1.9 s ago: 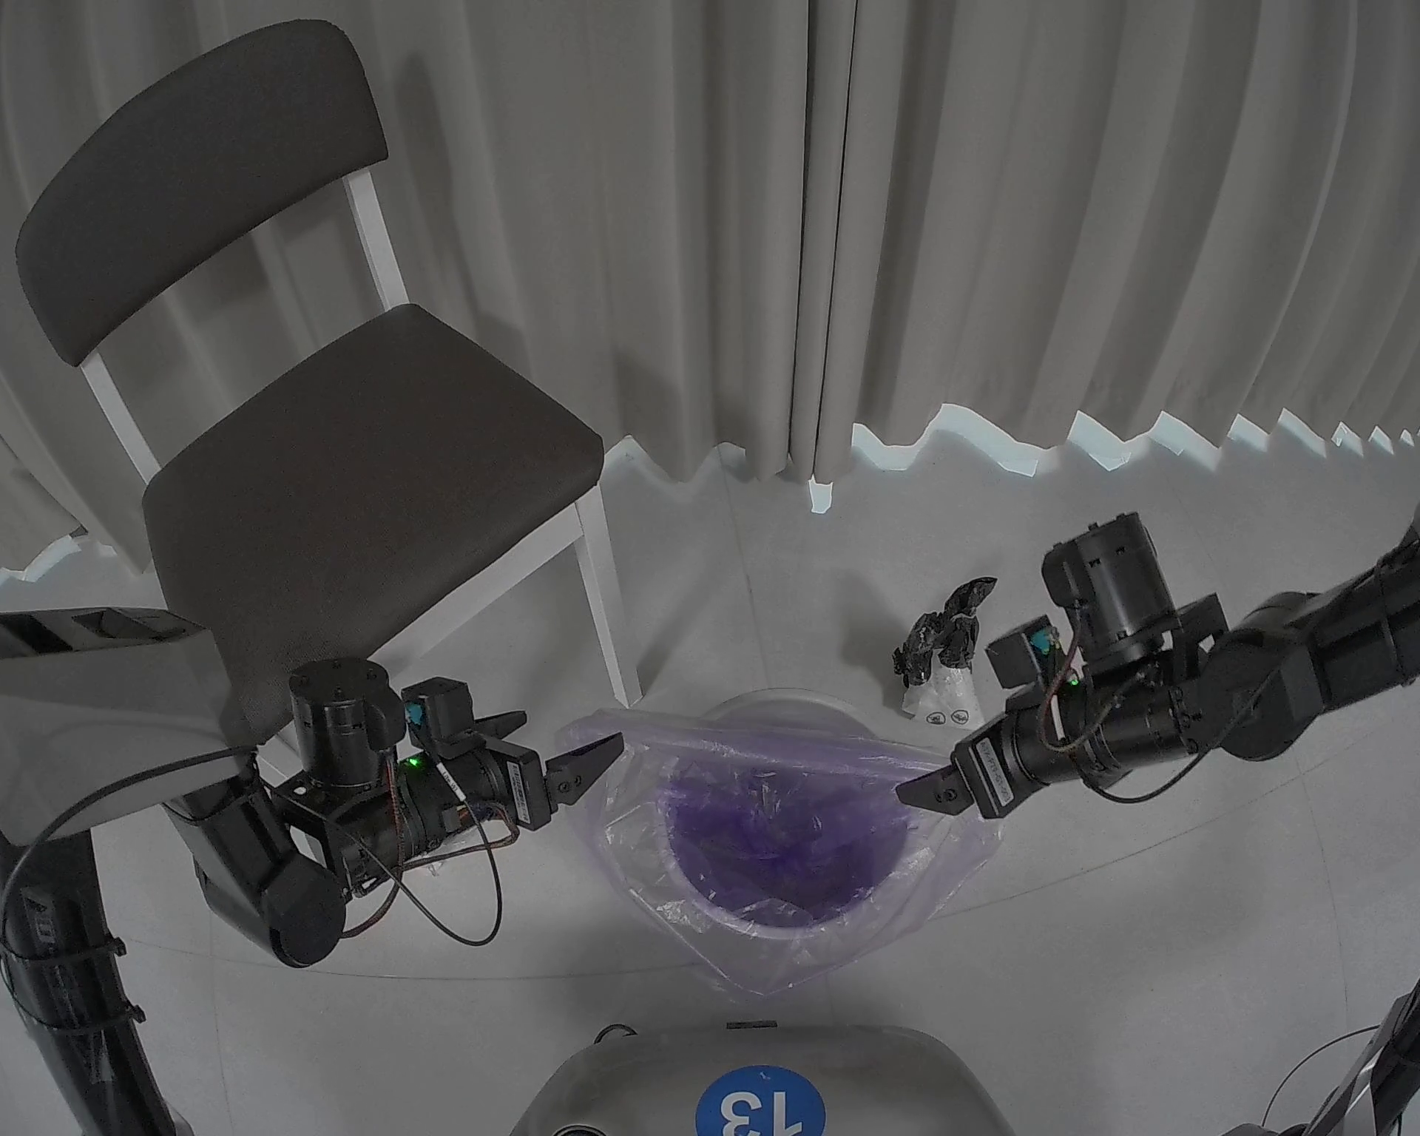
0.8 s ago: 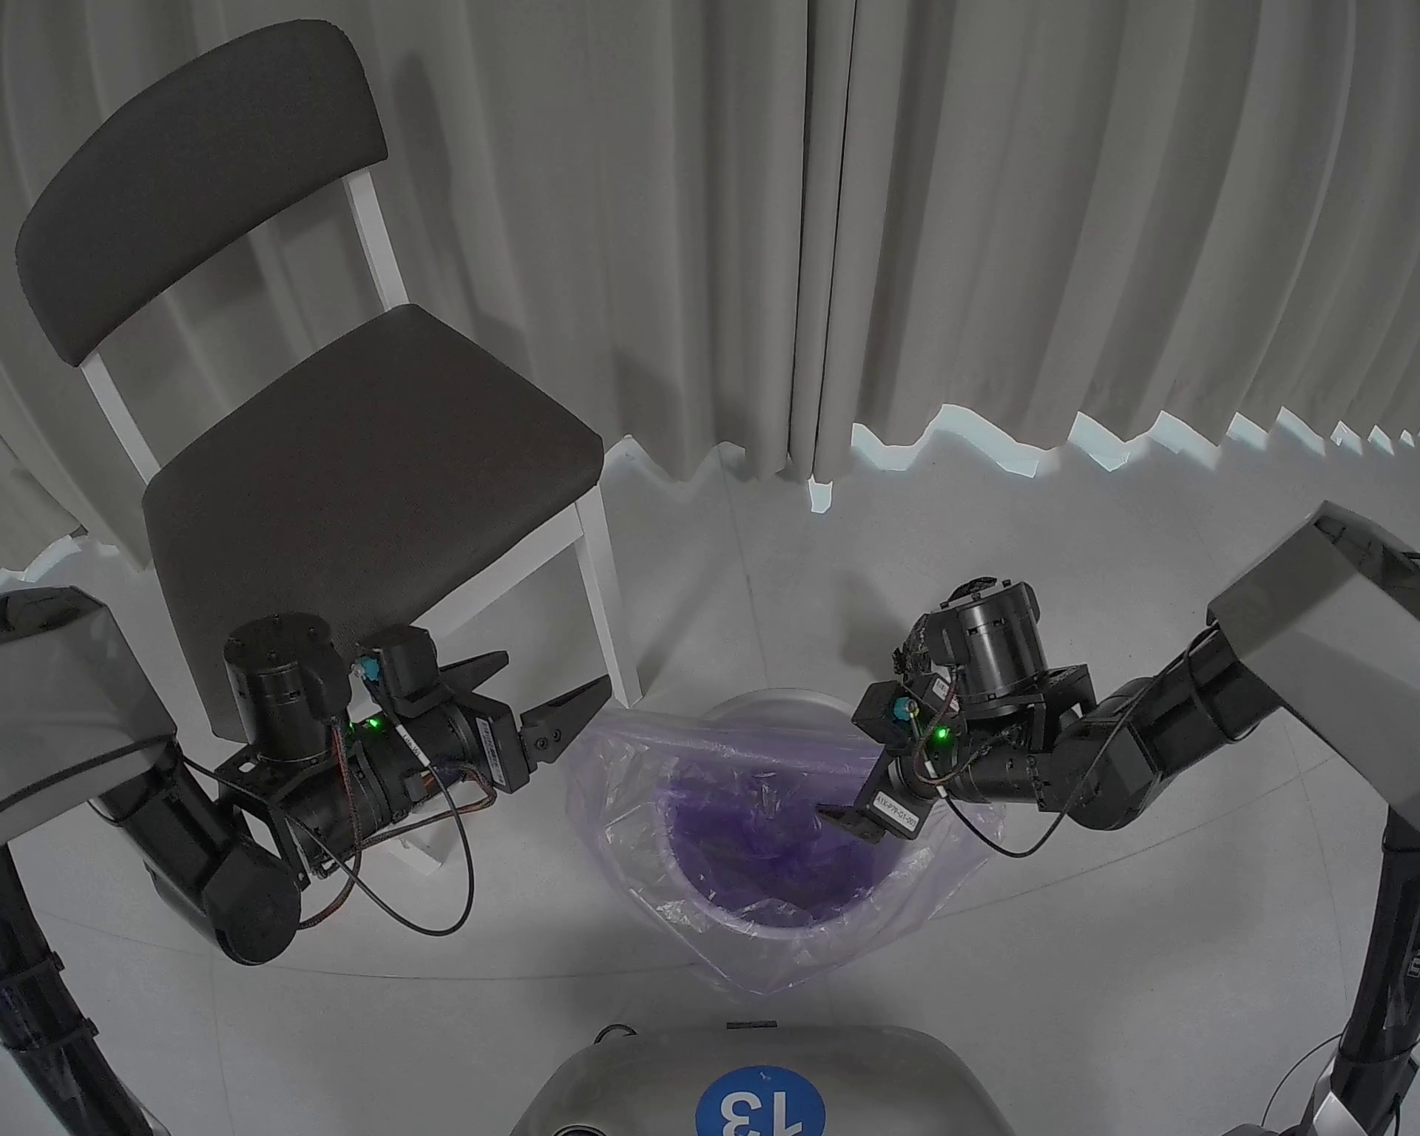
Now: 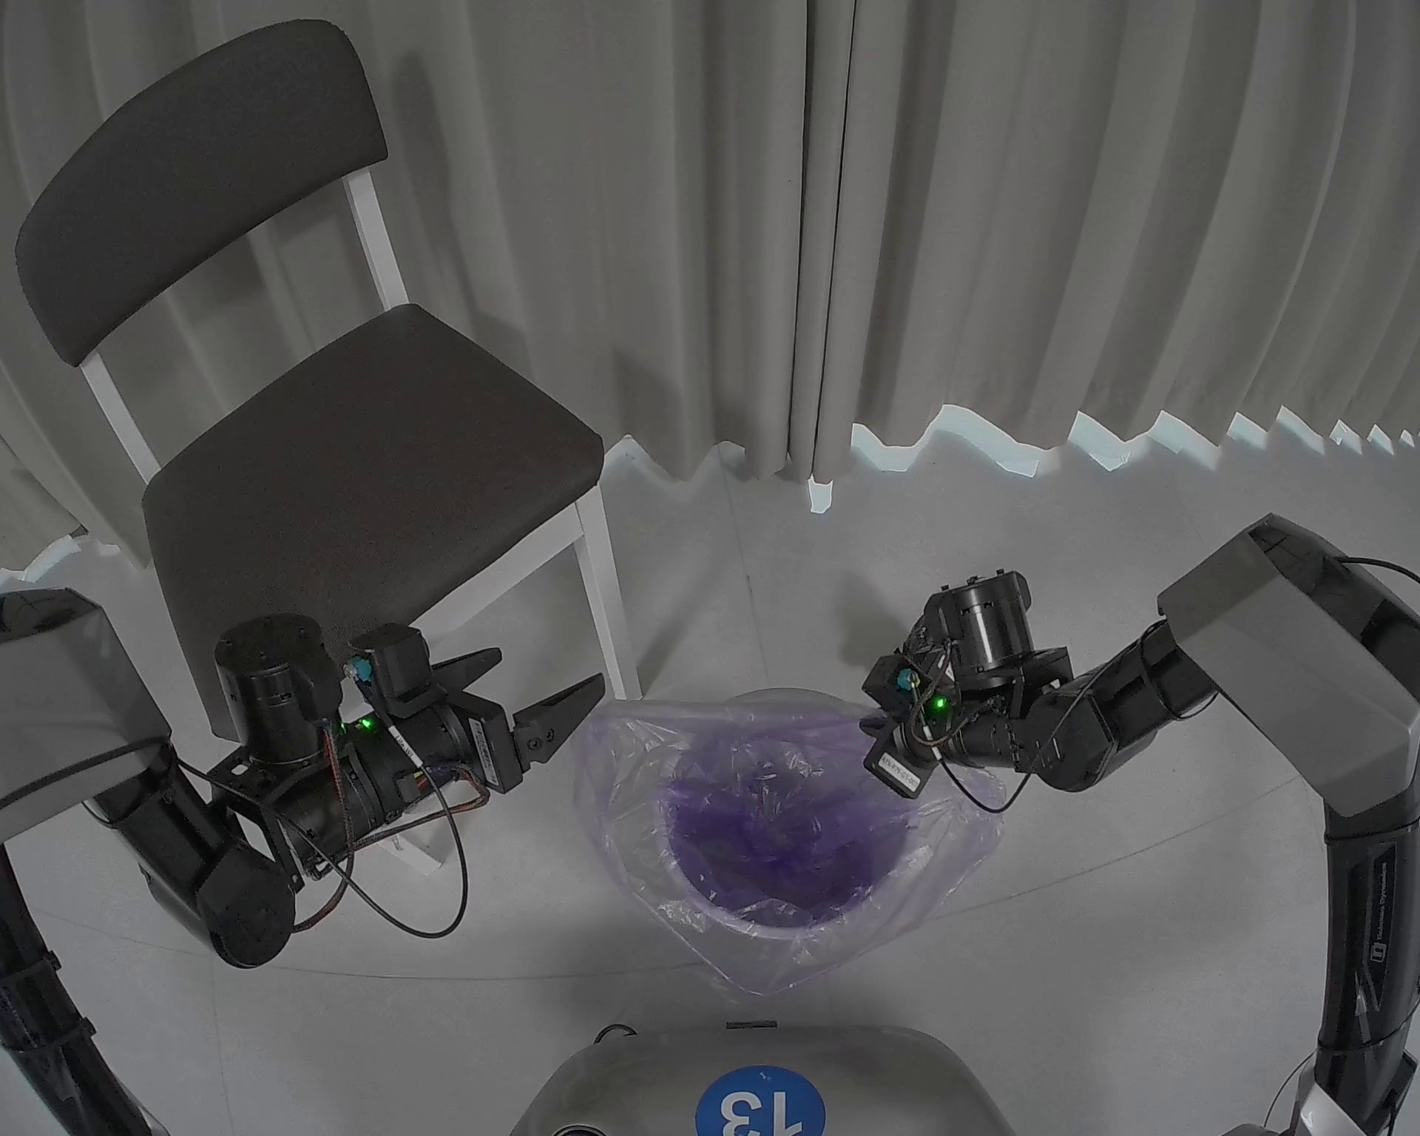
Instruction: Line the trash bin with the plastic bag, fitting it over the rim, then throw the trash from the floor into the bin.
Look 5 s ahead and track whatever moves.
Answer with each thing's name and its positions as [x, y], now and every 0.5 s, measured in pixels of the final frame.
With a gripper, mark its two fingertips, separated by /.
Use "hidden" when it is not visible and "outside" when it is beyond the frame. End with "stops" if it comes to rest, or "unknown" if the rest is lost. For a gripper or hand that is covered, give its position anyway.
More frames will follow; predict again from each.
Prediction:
purple plastic bag: [783, 828] [799, 788] [799, 774] [790, 783] [793, 783] [799, 797] [805, 818] [803, 812] stops
robot's left gripper: [502, 660]/[601, 691] [503, 664]/[602, 696] [506, 670]/[605, 703] [512, 675]/[610, 709] [550, 667]/[651, 704] [583, 710]/[689, 749] [606, 698]/[717, 746] [648, 667]/[757, 721] [610, 689]/[710, 733] [602, 674]/[700, 712] [602, 688]/[696, 717]
robot's right gripper: [868, 725]/[870, 721] [890, 628]/[893, 624] [867, 601]/[895, 574] [853, 644]/[931, 578] [892, 635]/[984, 601] [948, 664]/[1042, 629] [964, 691]/[1054, 653] [935, 717]/[1017, 677] [935, 723]/[1014, 689] [932, 717]/[1009, 687] [927, 738]/[1002, 709]

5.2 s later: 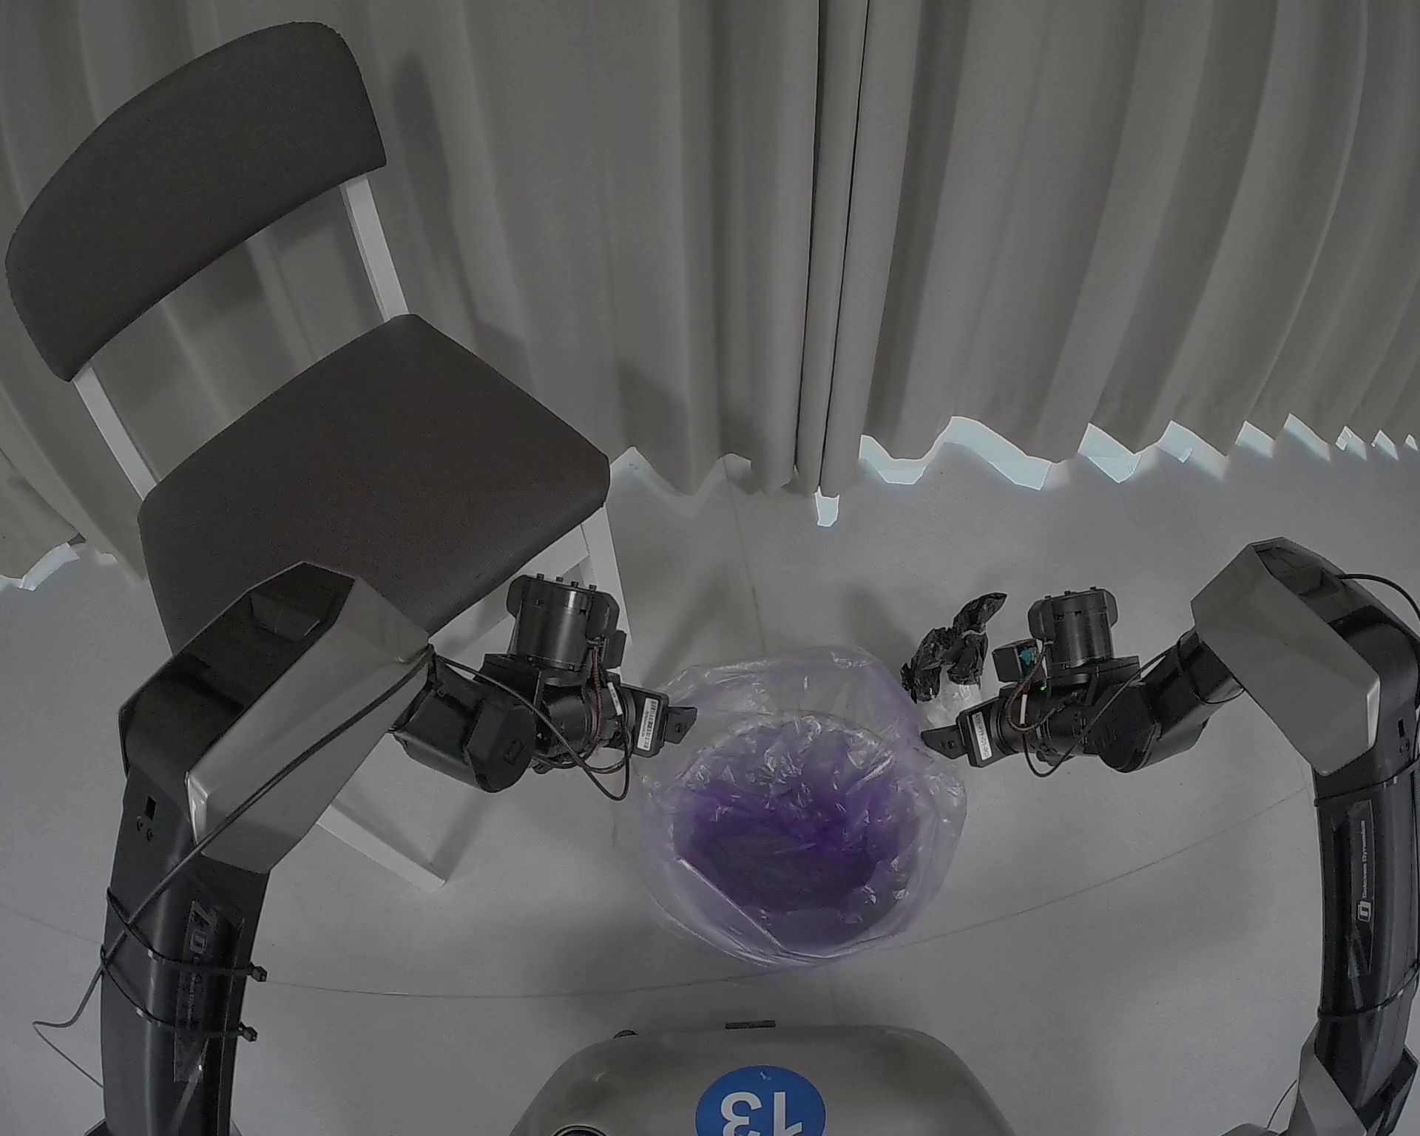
purple plastic bag: [792, 805] [794, 804] [793, 813] [791, 825] [788, 835] [788, 836] [788, 824] [789, 803] [790, 783] stops
white trash bin: [792, 843] [792, 843] [792, 843] [792, 843] [792, 843] [792, 843] [790, 832] [786, 814] [782, 795] stops
robot's left gripper: [598, 692]/[691, 718] [589, 683]/[686, 709] [589, 679]/[684, 704] [592, 711]/[683, 735] [580, 746]/[669, 767] [559, 727]/[653, 748] [550, 746]/[649, 774] [542, 713]/[649, 741] [554, 714]/[664, 742] [571, 720]/[682, 748] [585, 740]/[696, 771]
robot's right gripper: [926, 739]/[1001, 710] [897, 695]/[977, 671] [878, 705]/[956, 682] [883, 728]/[959, 707] [890, 749]/[965, 728] [916, 728]/[993, 711] [949, 735]/[1030, 716] [975, 710]/[1060, 691] [979, 703]/[1064, 683] [988, 693]/[1072, 682] [970, 734]/[1052, 719]

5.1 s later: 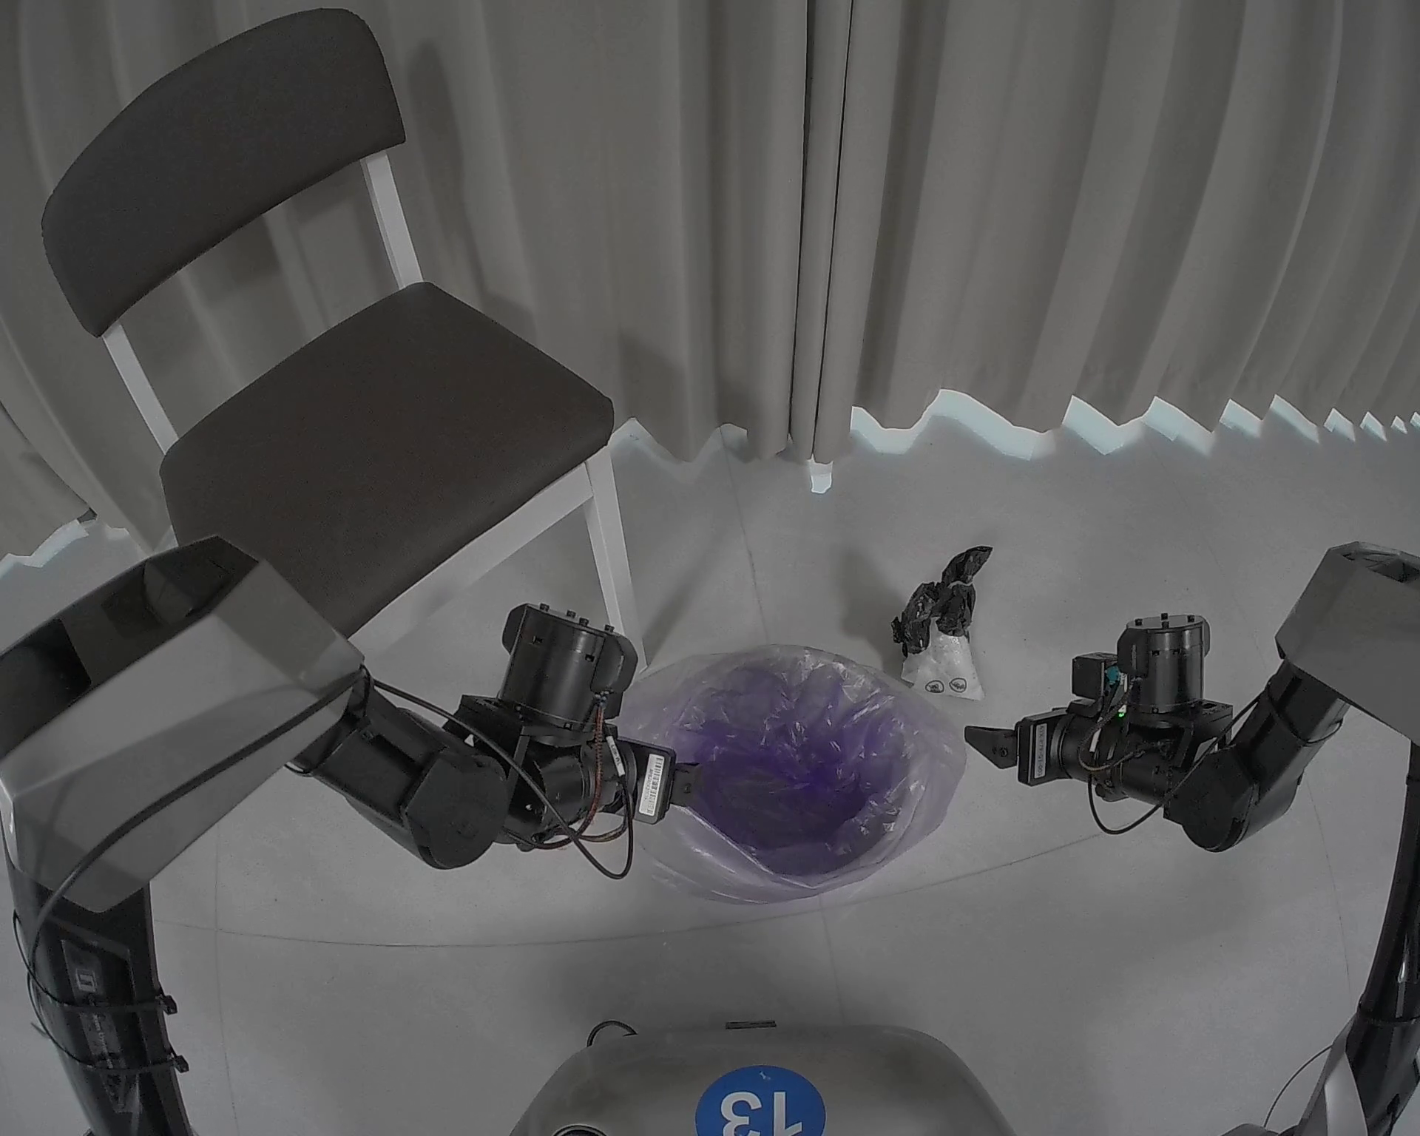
robot's left gripper: [583, 747]/[694, 778] [536, 793]/[643, 831] [528, 796]/[635, 832] [568, 789]/[680, 819] [586, 788]/[685, 813] [628, 814]/[633, 816] [639, 841]/[644, 842] [645, 853]/[650, 854] [663, 848]/[668, 849] [667, 857]/[672, 858] [632, 847]/[699, 862]

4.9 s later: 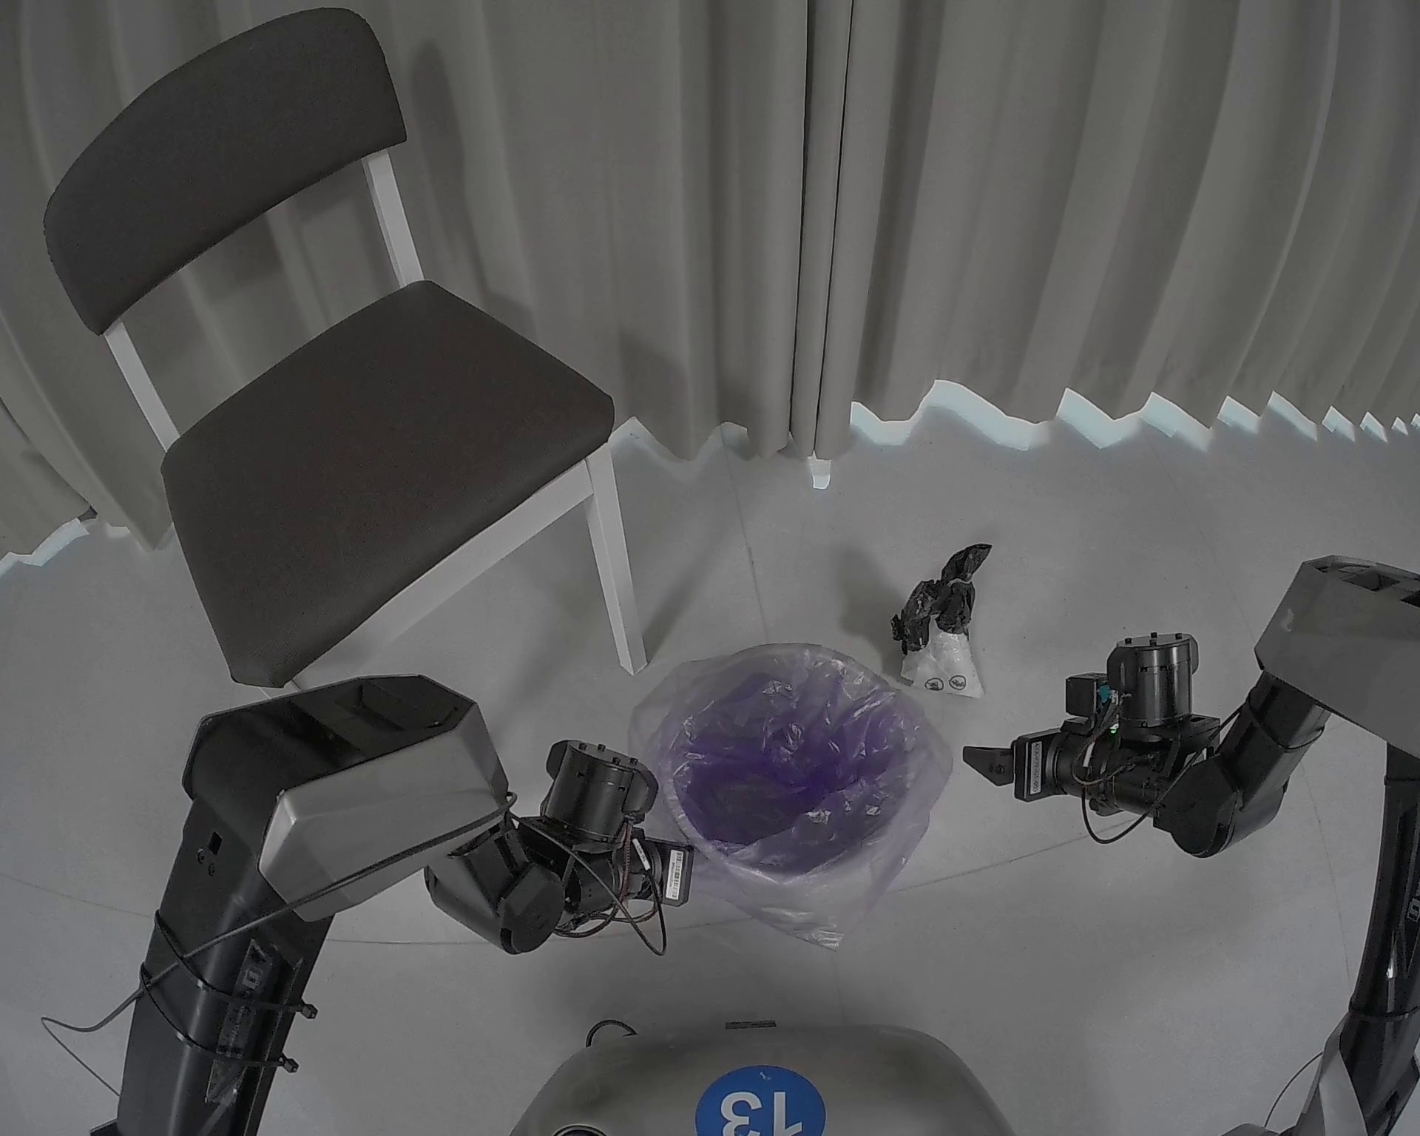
robot's left gripper: [655, 852]/[684, 858] [597, 853]/[691, 874] [572, 846]/[669, 871] [556, 782]/[661, 807] [543, 769]/[652, 798] [541, 773]/[653, 809] [560, 774]/[677, 817] [568, 779]/[685, 823] stops
robot's right gripper: [967, 756]/[1047, 742] [967, 756]/[1047, 742] [956, 768]/[1037, 751] [924, 776]/[1008, 762] [878, 783]/[968, 771] [872, 806]/[966, 784] [921, 787]/[1000, 743] [970, 846]/[1027, 781] [935, 856]/[988, 790] [902, 855]/[950, 787] [904, 834]/[916, 816]

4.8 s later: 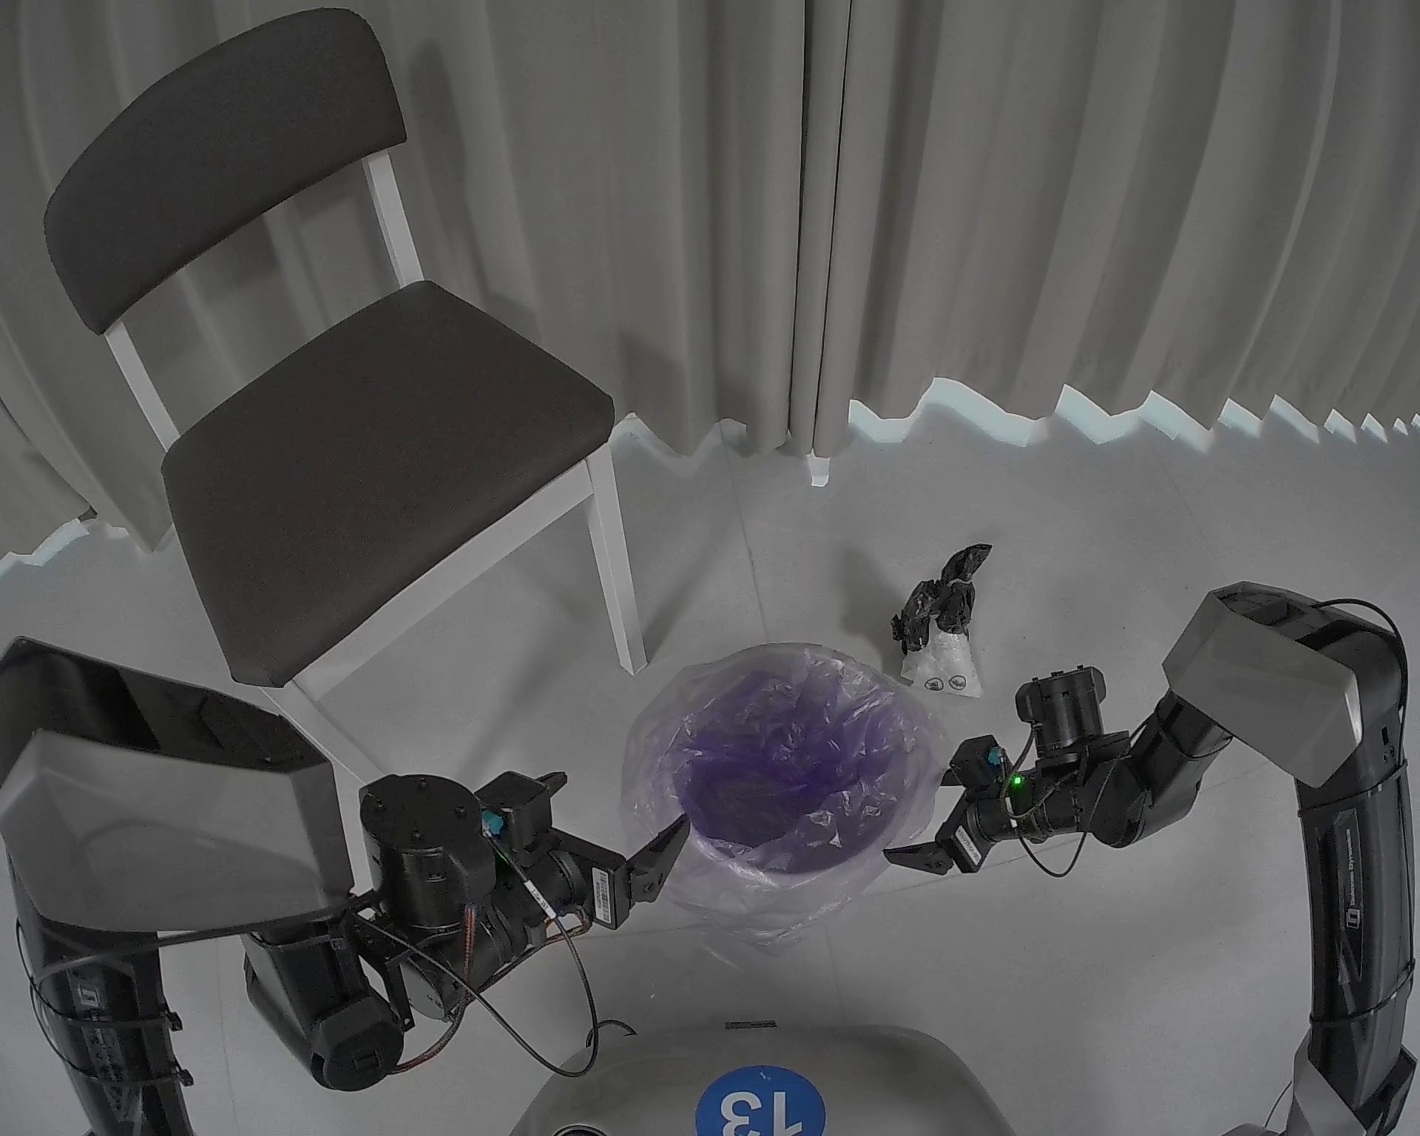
robot's right gripper: [888, 856]/[932, 792] [911, 830]/[913, 827] [918, 851]/[965, 781] [964, 814]/[1001, 739] [952, 789]/[988, 716] [921, 812]/[954, 740] [906, 816]/[928, 766] [920, 798]/[921, 795] [919, 789]/[921, 786] [918, 735]/[920, 732] [907, 756]/[908, 753]

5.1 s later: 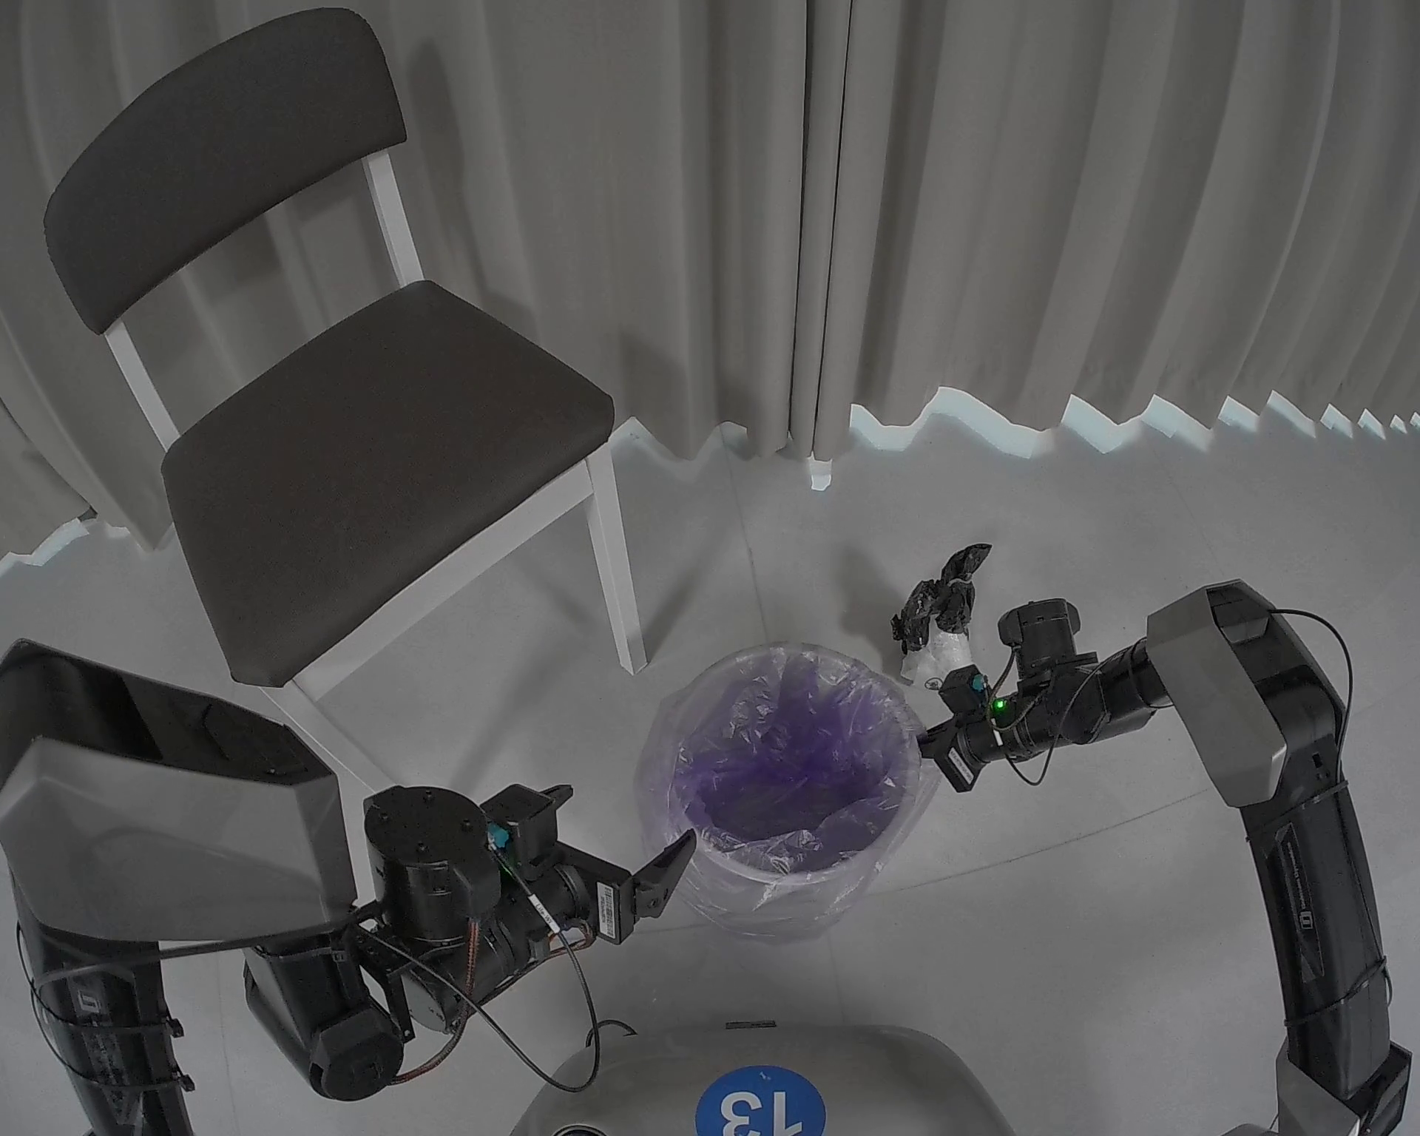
robot's left gripper: [574, 797]/[691, 844] [574, 797]/[691, 844] [573, 797]/[689, 844] [572, 796]/[688, 843] [570, 796]/[687, 842] [569, 800]/[686, 847] [569, 801]/[686, 848] [566, 791]/[683, 836] [583, 762]/[697, 803] [566, 702]/[677, 731] [576, 728]/[682, 765]
robot's right gripper: [906, 756]/[908, 753] [901, 760]/[903, 757] [885, 786]/[911, 741] [934, 793]/[971, 734] [926, 732]/[974, 683] [876, 766]/[925, 716] [883, 784]/[932, 735] [965, 769]/[1018, 724] [1012, 664]/[1087, 638] [1120, 529]/[1196, 521] [1151, 508]/[1226, 502]

